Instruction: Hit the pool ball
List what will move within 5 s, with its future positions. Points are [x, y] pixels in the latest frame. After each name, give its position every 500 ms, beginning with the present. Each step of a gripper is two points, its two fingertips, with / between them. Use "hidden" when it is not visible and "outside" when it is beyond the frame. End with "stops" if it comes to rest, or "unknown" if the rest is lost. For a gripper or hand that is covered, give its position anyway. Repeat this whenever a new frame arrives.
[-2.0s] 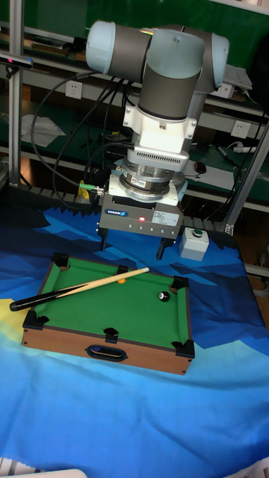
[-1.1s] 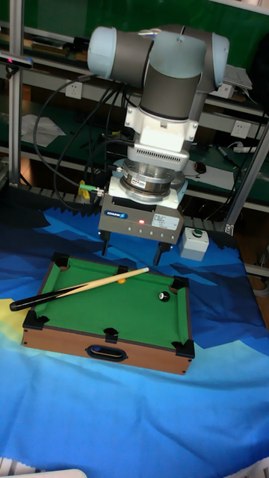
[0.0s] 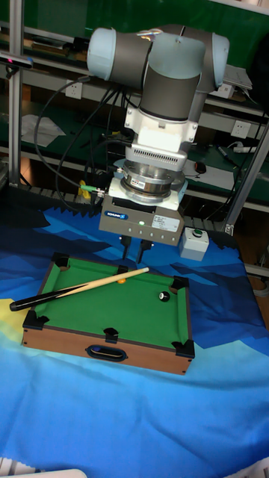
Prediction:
black two-finger gripper: [124, 259]/[138, 263] [127, 260]/[135, 262] [127, 259]/[132, 260] [122, 261]/[127, 260] [116, 264]/[120, 262] [112, 267]/[115, 265] [114, 266]/[117, 263] [123, 260]/[127, 258] [127, 258]/[131, 256] stops

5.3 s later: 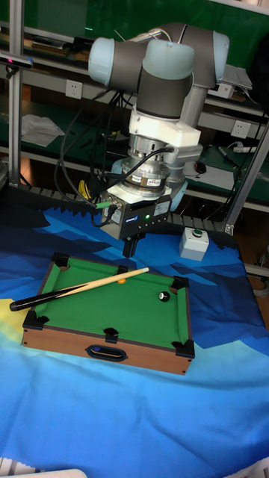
black two-finger gripper: [126, 257]/[131, 256] [126, 257]/[131, 256] [121, 259]/[126, 258] [117, 261]/[122, 259] [110, 261]/[114, 259] [93, 260]/[97, 257] [80, 260]/[83, 257] [66, 260]/[69, 257] [55, 260]/[58, 257] [52, 247]/[55, 244] [56, 241]/[59, 238]

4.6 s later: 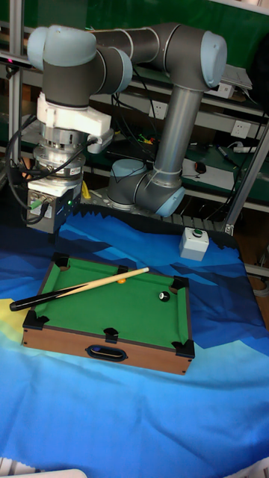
black two-finger gripper: [51, 244]/[55, 242] [57, 240]/[60, 237] [57, 238]/[60, 235] [55, 238]/[58, 235] [50, 254]/[53, 250] [46, 270]/[50, 264] [44, 289]/[48, 280] [48, 302]/[51, 284] [52, 307]/[50, 284] [53, 310]/[49, 284] [52, 310]/[49, 284]

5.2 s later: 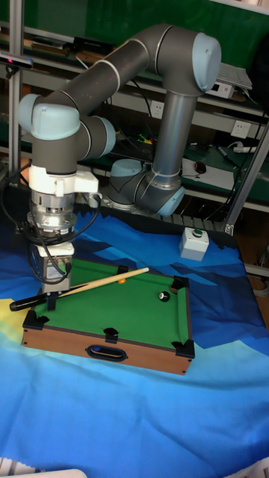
wooden pool cue with black handle: [79, 288] [79, 288] [79, 288] [82, 290] [89, 295] [89, 300] [88, 301] [85, 301] [83, 295] [78, 287] [70, 279]
black pool ball: [164, 297] [164, 297] [164, 297] [165, 297] [165, 298] [165, 325] [165, 332] stops
black two-finger gripper: [51, 310]/[49, 284] [52, 311]/[49, 285] [60, 312]/[57, 286] [68, 311]/[67, 290] [75, 307]/[75, 296] [74, 306]/[75, 299] [71, 306]/[73, 298] [67, 304]/[69, 296] [65, 295]/[68, 288] [59, 285]/[62, 279] [51, 276]/[54, 270]

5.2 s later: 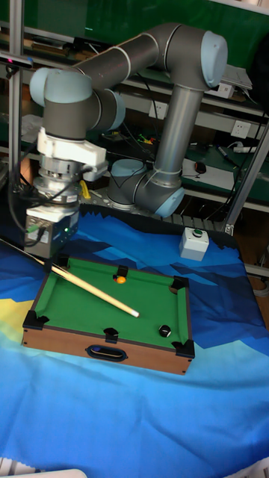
wooden pool cue with black handle: [67, 276] [54, 272] [45, 271] [44, 271] [46, 274] [59, 283] [81, 295] [108, 310] [97, 302] [85, 294] [83, 285]
black two-finger gripper: [47, 272]/[51, 267] [34, 268]/[40, 263] [24, 265]/[31, 260] [23, 265]/[30, 261] [26, 269]/[32, 264] [39, 277]/[45, 272] [59, 290]/[65, 285] [86, 306]/[92, 301] [75, 298]/[81, 292] [64, 289]/[70, 284] [62, 280]/[67, 275]

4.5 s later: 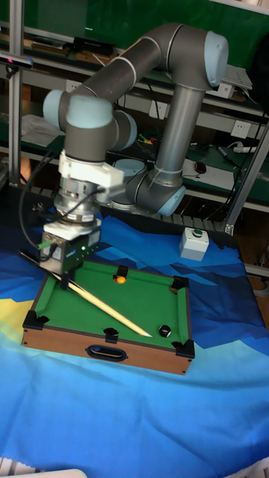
wooden pool cue with black handle: [85, 294] [83, 285] [79, 282] [75, 281] [71, 279] [80, 287] [92, 297] [98, 302] [89, 295] [80, 289] [77, 286]
black two-finger gripper: [64, 289]/[70, 284] [62, 280]/[67, 275] [58, 278]/[64, 272] [55, 276]/[60, 271] [51, 275]/[56, 270] [59, 283]/[65, 277] [71, 292]/[77, 286] [76, 297]/[82, 291] [68, 291]/[73, 286] [60, 286]/[65, 280] [56, 284]/[61, 278]

